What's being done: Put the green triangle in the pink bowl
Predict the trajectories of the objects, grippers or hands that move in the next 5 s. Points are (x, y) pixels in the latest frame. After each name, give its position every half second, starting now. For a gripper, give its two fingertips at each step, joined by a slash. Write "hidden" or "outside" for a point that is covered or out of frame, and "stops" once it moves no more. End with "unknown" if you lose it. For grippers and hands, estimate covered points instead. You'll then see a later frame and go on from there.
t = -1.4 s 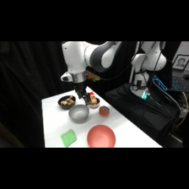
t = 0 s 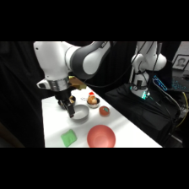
green triangle: (69, 138) (69, 138) (69, 138) (69, 138) (69, 138) (69, 138) (69, 138) (68, 139) (71, 138) (79, 135) (87, 131)
gripper: (66, 107)/(71, 116) (60, 114)/(64, 124) (60, 121)/(64, 132) (63, 126)/(67, 137) (66, 130)/(70, 141) (67, 132)/(71, 144) (67, 134)/(69, 142) (68, 137)/(69, 140) (67, 138)/(68, 140) (72, 134)/(72, 136) (84, 129)/(85, 131)

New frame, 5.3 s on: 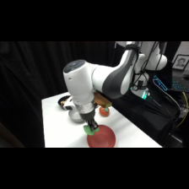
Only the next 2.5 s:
green triangle: (91, 130) (95, 133) (98, 136) (101, 140) stops
gripper: (90, 127)/(92, 129) (97, 129)/(99, 131) (99, 133)/(100, 135) (96, 132)/(102, 140) (95, 128)/(104, 139) (94, 122)/(104, 133)

